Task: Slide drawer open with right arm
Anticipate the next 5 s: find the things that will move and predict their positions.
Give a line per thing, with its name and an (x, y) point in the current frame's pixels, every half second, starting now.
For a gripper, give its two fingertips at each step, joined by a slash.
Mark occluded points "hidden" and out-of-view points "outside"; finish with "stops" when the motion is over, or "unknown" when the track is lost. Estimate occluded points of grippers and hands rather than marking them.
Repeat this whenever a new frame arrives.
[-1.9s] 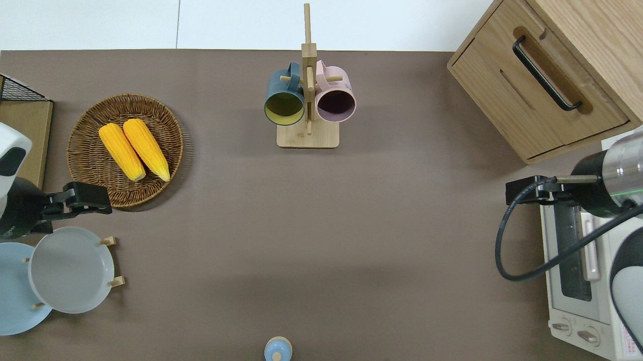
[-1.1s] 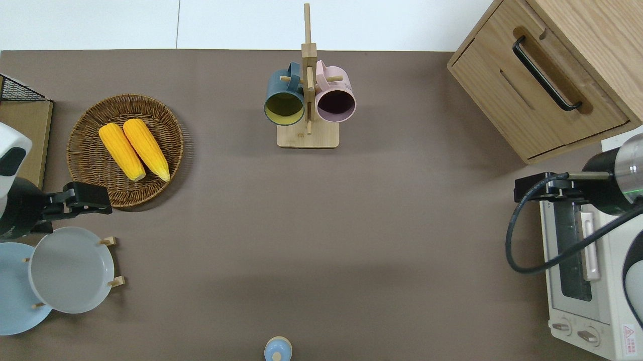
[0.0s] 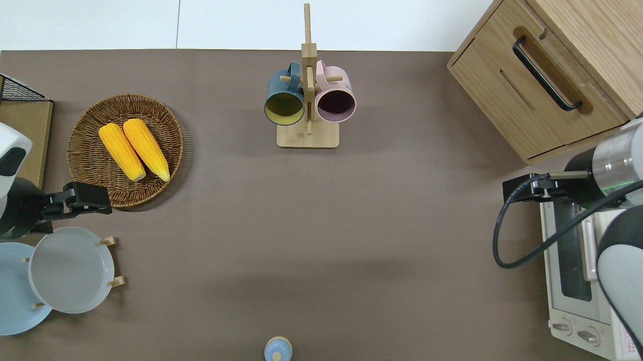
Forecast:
robot's right gripper: (565, 197)/(510, 197) (565, 195)/(511, 198) (564, 192)/(511, 197) (565, 183)/(512, 190) (576, 177)/(522, 190) (572, 164)/(516, 188) (571, 143)/(520, 173) (558, 123)/(516, 153) (548, 114)/(514, 139) (564, 92)/(532, 117) (571, 78)/(541, 102)

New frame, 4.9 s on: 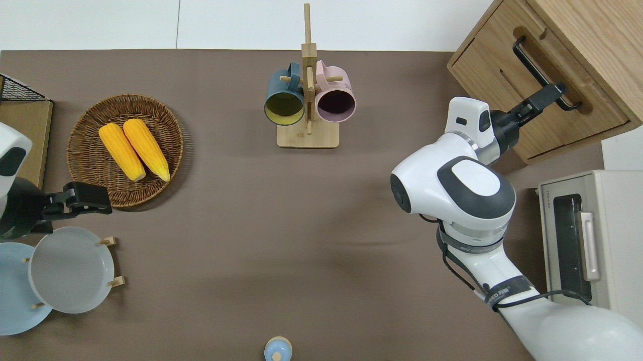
wooden drawer with black handle: (597, 42) (597, 42) (594, 44) (581, 54) (561, 67) (539, 82) (518, 100) (507, 109) stops
small green packet: hidden hidden hidden (556, 86) (544, 95) (521, 112) (497, 131) (486, 140) stops
robot's right gripper: (568, 83)/(536, 106) (575, 75)/(554, 90) (566, 80)/(559, 85) (548, 94)/(542, 98) (522, 114)/(516, 118) (499, 133)/(493, 137) (474, 155)/(468, 159) (459, 167)/(454, 170) (461, 168)/(451, 174) (473, 164)/(444, 180) (458, 173)/(430, 188)

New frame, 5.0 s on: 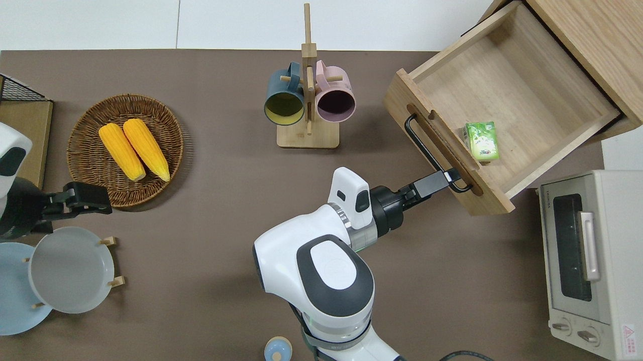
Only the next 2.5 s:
robot's right gripper: (458, 173)/(430, 188) (450, 182)/(420, 201) (472, 188)/(424, 206) (503, 195)/(446, 204) (549, 193)/(492, 196) (570, 191)/(513, 191)

